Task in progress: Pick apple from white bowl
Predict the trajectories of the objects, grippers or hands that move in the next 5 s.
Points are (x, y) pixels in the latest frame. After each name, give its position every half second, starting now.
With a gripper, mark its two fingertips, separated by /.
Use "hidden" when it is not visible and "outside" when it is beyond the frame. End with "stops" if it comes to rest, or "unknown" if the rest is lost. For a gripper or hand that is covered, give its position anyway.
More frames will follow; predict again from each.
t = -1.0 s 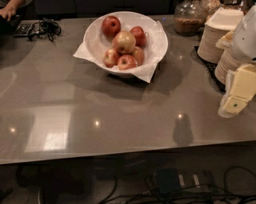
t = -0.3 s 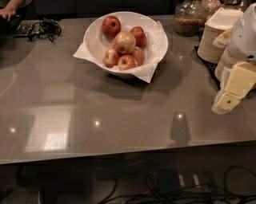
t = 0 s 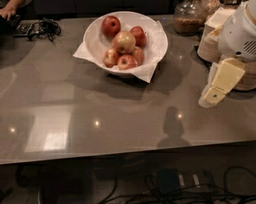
robot gripper: (205, 104)/(205, 39) (182, 91)/(189, 31) (162, 76)/(171, 22) (148, 70)/(155, 17) (138, 64)/(144, 13) (130, 59)/(136, 12) (125, 56)/(133, 14) (122, 54)/(130, 22) (121, 53)/(127, 27) (120, 51)/(127, 28) (120, 51)/(126, 29)

